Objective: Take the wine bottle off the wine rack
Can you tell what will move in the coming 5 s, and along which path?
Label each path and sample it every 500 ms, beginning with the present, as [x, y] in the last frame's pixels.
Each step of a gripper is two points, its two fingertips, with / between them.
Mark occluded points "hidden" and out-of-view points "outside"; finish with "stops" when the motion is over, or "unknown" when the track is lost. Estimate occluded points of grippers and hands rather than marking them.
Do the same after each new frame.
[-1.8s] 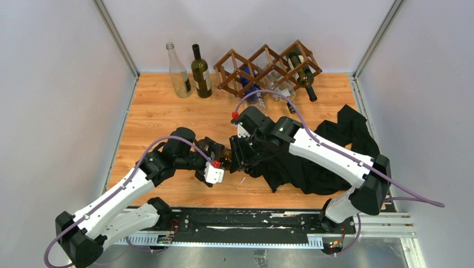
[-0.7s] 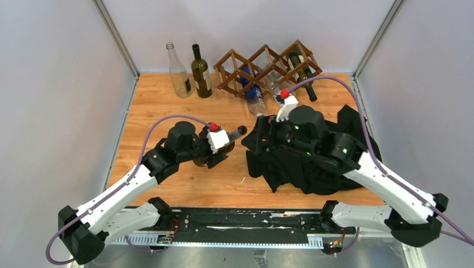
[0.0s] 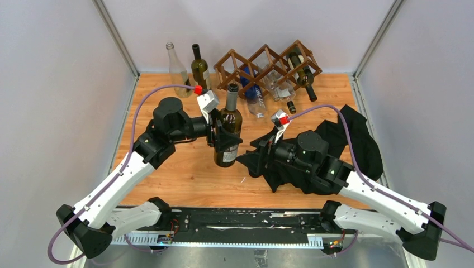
dark wine bottle with brown label: [229, 130] [230, 130] [232, 132] [230, 138] [226, 138] [211, 122] [197, 102] [197, 96] [195, 93] [191, 92] [190, 93]
robot's left gripper: [235, 123]/[243, 139] [243, 129]/[245, 144] [241, 126]/[243, 143] [234, 104]/[237, 118] [234, 112]/[235, 117] [219, 94]/[222, 99] [202, 80]/[206, 84] [201, 72]/[205, 76] [199, 72]/[203, 75] [188, 66]/[202, 77] [177, 60]/[194, 72]
robot's right gripper: [237, 157]/[250, 143] [225, 159]/[233, 141] [221, 161]/[225, 146] [225, 170]/[231, 154] [226, 169]/[234, 153] [238, 161]/[251, 145] [264, 157]/[283, 149] [274, 144]/[297, 141] [281, 134]/[305, 135] [277, 116]/[300, 118] [272, 96]/[290, 97]

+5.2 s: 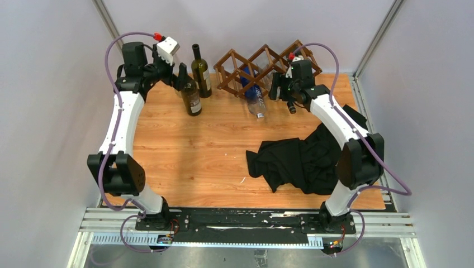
clear empty glass bottle: [271, 79] [271, 79] [271, 79] [272, 80] [276, 84] [280, 91] [281, 119] [274, 141] [236, 150] [214, 147] [211, 148]
dark wine bottle with cream label: [302, 75] [302, 75] [302, 75] [303, 75] [308, 77] [312, 78] stops
wooden lattice wine rack: [267, 70] [267, 70] [267, 70] [269, 69] [274, 68] [279, 67] stops
robot's left gripper: [174, 65]/[191, 78] [180, 84]/[194, 97] [184, 89]/[196, 102] [185, 89]/[197, 102] [189, 90]/[200, 103] [188, 90]/[201, 105] [189, 93]/[201, 111] [203, 111]/[210, 136] [217, 131]/[218, 158] [216, 139]/[217, 164] [216, 141]/[217, 157]
robot's right gripper: [269, 95]/[285, 96] [265, 95]/[280, 96] [267, 94]/[277, 94] [269, 96]/[275, 98] [277, 95]/[284, 98] [276, 111]/[282, 113] [282, 133]/[289, 136] [283, 147]/[288, 148] [243, 155]/[248, 153] [219, 153]/[225, 150] [216, 154]/[226, 149]

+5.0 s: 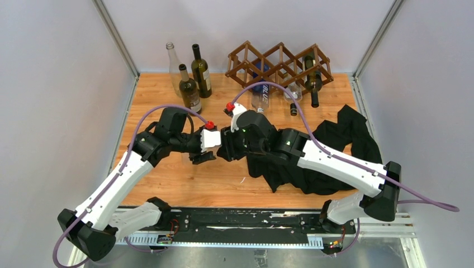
clear empty glass bottle: [211, 148] [213, 146] [222, 143] [227, 142] [226, 146] [226, 153] [220, 145] [196, 127] [167, 109] [160, 92] [161, 90]
robot's left gripper: [216, 142]/[217, 158] [220, 136]/[224, 150] [235, 128]/[236, 140] [237, 130]/[235, 142] [235, 128]/[232, 149] [231, 126]/[231, 138] [227, 125]/[227, 131] [199, 106]/[202, 112] [162, 87]/[168, 91] [155, 72]/[161, 74] [154, 70]/[161, 71]
robot's right gripper: [217, 154]/[223, 151] [233, 159]/[249, 147] [227, 168]/[239, 152] [219, 168]/[229, 149] [217, 171]/[222, 159] [222, 177]/[228, 164] [224, 174]/[234, 157] [234, 157]/[250, 143] [253, 141]/[273, 135] [270, 134]/[292, 134] [284, 128]/[306, 131]

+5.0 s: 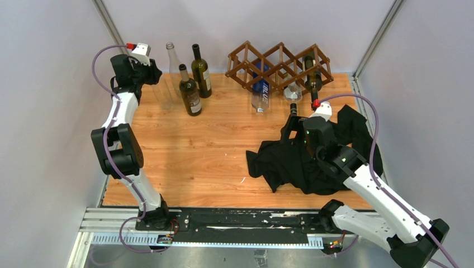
dark wine bottle with cream label: [312, 78] [312, 78] [312, 78] [312, 78] [312, 78] [312, 78] [313, 82] [313, 87] [313, 92] [308, 100] [303, 108]
robot's left gripper: [155, 70]/[161, 71] [144, 65]/[163, 69] [144, 80]/[164, 83] [155, 85]/[173, 86] [159, 86]/[176, 83] [161, 84]/[176, 77] [157, 89]/[175, 87] [165, 87]/[187, 96] [167, 84]/[187, 99] [167, 83]/[186, 99] [172, 83]/[188, 101]
robot's right gripper: [283, 129]/[305, 132] [295, 109]/[318, 116] [314, 94]/[336, 103] [311, 94]/[328, 102] [307, 93]/[319, 100] [307, 97]/[312, 99] [307, 99]/[312, 102] [308, 106]/[313, 109] [309, 111]/[314, 114] [312, 121]/[318, 124] [306, 133]/[312, 136]

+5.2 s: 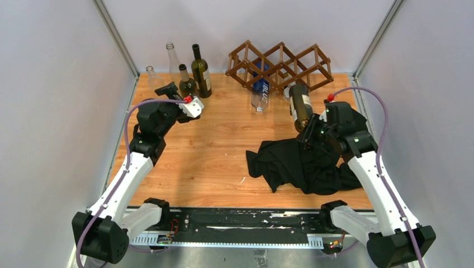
dark wine bottle with cream label: [301, 112] [277, 111] [255, 115] [238, 124] [223, 132] [220, 133] [223, 131] [224, 128] [223, 125] [226, 126] [226, 121]
robot's left gripper: [174, 83]/[190, 102] [194, 99]/[202, 123] [216, 125]/[215, 150] [226, 120]/[223, 142] [227, 122]/[221, 143] [224, 123]/[222, 142] [223, 119]/[227, 139] [222, 121]/[229, 139] [222, 122]/[231, 137] [221, 125]/[230, 140] [201, 100]/[216, 115]
robot's right gripper: [297, 137]/[304, 140] [278, 138]/[285, 139] [261, 139]/[268, 138] [246, 152]/[253, 151] [234, 161]/[240, 159] [229, 152]/[249, 144] [236, 135]/[257, 129] [237, 129]/[259, 122] [234, 123]/[254, 115] [226, 103]/[233, 101] [224, 103]/[231, 100]

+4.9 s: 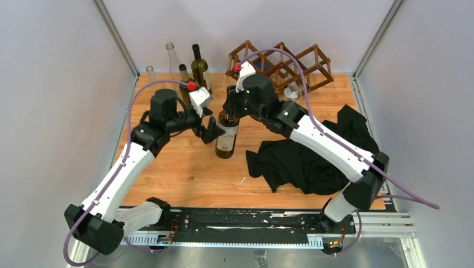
dark wine bottle with cream label: [227, 127] [222, 103] [219, 94] stops
robot's left gripper: [213, 113]/[225, 130] [177, 93]/[195, 101] [173, 96]/[192, 102] [173, 96]/[192, 102] [174, 96]/[193, 102] [176, 98]/[194, 105] stops
robot's right gripper: [225, 105]/[231, 103] [216, 84]/[222, 81] [215, 77]/[220, 75] [207, 78]/[224, 70] [222, 73]/[243, 65] [253, 95]/[273, 96] [254, 97]/[271, 100] [254, 93]/[268, 97] [257, 96]/[268, 100] [257, 100]/[268, 104] [253, 97]/[267, 101]

